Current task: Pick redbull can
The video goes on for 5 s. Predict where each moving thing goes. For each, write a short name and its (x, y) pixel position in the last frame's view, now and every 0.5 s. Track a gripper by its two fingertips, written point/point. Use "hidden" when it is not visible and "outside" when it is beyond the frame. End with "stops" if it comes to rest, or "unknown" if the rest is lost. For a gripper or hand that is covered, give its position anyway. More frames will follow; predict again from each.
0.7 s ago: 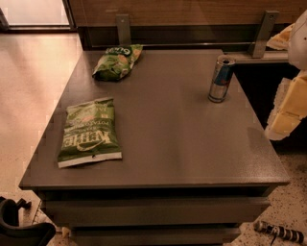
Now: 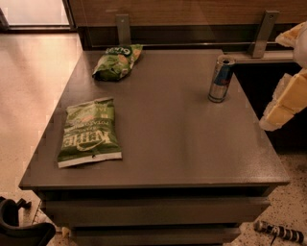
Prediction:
blue and silver Red Bull can: (221, 79) (221, 79) (221, 79) (221, 79) (221, 79) (221, 79) (221, 79) (222, 78) (223, 76) (221, 77) (222, 71)
robot gripper: (263, 125)/(277, 39) (253, 127)/(280, 56) (242, 130)/(282, 73) (235, 111)/(285, 65) (230, 101)/(284, 61) (220, 98)/(266, 66) (215, 93)/(253, 69) (215, 88)/(242, 71) (218, 83)/(231, 74) (217, 83)/(229, 74) (217, 77)/(230, 68)

